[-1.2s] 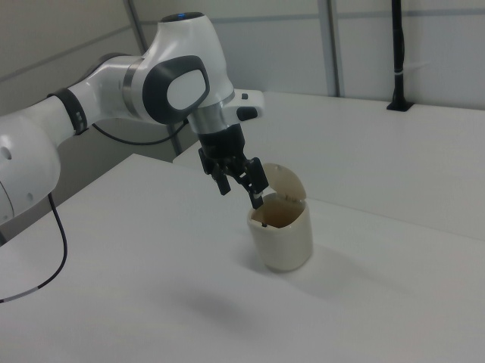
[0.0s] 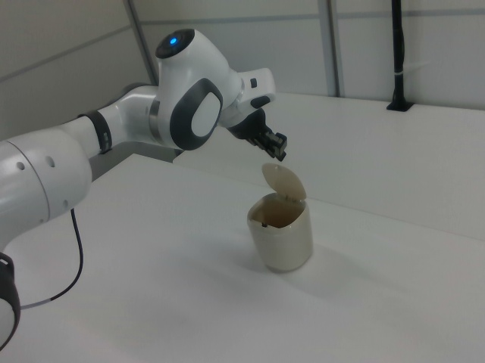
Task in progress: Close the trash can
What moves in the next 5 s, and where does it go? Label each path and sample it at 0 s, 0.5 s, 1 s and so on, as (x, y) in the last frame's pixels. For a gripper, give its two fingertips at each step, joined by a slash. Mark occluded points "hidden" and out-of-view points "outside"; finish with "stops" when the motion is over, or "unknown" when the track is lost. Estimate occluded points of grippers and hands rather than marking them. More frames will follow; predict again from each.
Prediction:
cream trash can lid: (284, 182) (283, 184) (282, 190) (279, 202) (278, 209) stops
gripper: (284, 158)/(276, 155) (283, 166)/(281, 165) (280, 192)/(280, 192) (277, 213)/(277, 213) (276, 212)/(276, 212) (271, 190)/(258, 185) (255, 212)/(227, 203) (244, 207)/(213, 198) stops

